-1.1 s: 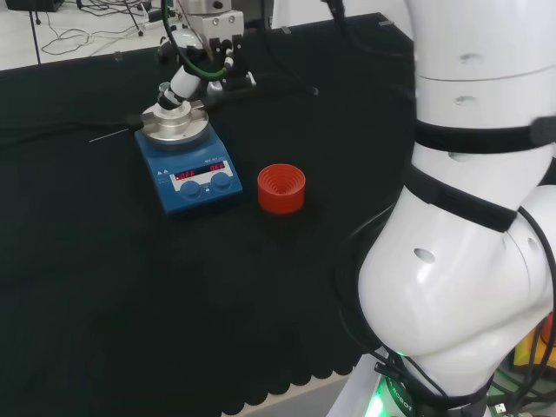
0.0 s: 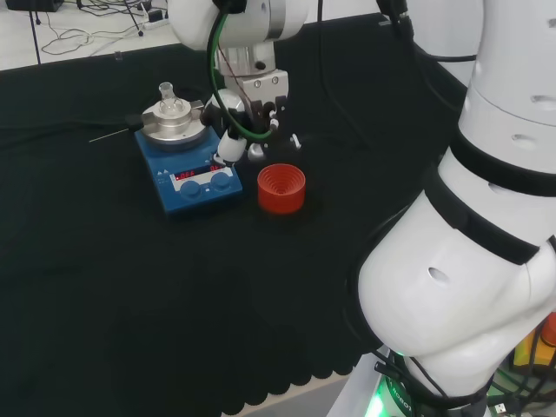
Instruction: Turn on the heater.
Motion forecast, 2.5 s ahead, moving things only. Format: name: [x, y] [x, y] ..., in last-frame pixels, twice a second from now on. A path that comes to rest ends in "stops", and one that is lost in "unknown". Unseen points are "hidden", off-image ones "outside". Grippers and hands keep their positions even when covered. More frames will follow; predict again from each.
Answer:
robot's hand: [226, 152] [229, 172] [225, 180] [222, 180] stops

